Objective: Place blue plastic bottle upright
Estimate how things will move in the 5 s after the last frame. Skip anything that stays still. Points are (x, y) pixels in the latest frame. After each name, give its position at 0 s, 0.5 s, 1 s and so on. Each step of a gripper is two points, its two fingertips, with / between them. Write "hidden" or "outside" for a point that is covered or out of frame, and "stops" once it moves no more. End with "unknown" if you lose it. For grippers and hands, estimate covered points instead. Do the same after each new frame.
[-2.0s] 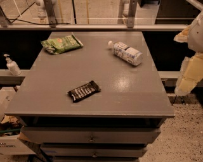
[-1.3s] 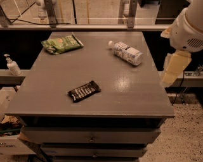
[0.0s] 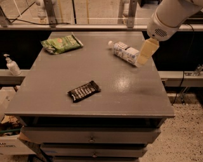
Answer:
robot gripper with yellow fingers: (138, 65)/(148, 30) (130, 60)/(142, 28) (120, 54)/(134, 25) (112, 52)/(127, 26) (107, 51)/(122, 27) (104, 53)/(119, 30) (105, 55)/(120, 34) (106, 56)/(121, 36) (106, 59)/(121, 40) (110, 56)/(119, 45) (112, 54)/(120, 46)

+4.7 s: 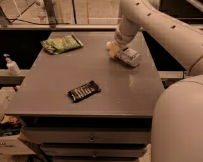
clear plastic water bottle: (125, 54) (126, 53) (127, 50) (128, 45) (128, 41) (126, 36) (126, 35) (125, 35) (123, 33) (125, 32) (126, 32)
robot gripper with yellow fingers: (111, 56)/(119, 47) (113, 54)/(120, 45) (114, 49)/(121, 41) (115, 43)/(122, 35) (115, 37)/(122, 30) (115, 31)/(121, 26) (115, 30)/(122, 25) (115, 30)/(121, 24) (113, 28)/(120, 23) (117, 27)/(124, 22) (119, 27)/(126, 22)

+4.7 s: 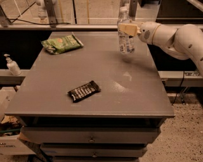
clear plastic water bottle: (126, 32) (126, 31) (126, 34) (126, 37) (126, 38) (126, 38) (127, 38) stops
robot gripper with yellow fingers: (119, 27)/(125, 22) (120, 27)/(127, 22) (120, 30)/(127, 24) (119, 34)/(127, 27) (120, 36)/(128, 29) (120, 36)/(128, 29) (121, 39)/(134, 29) (123, 46)/(143, 30) (128, 49)/(152, 31) (135, 50)/(160, 32) (141, 51)/(168, 34)

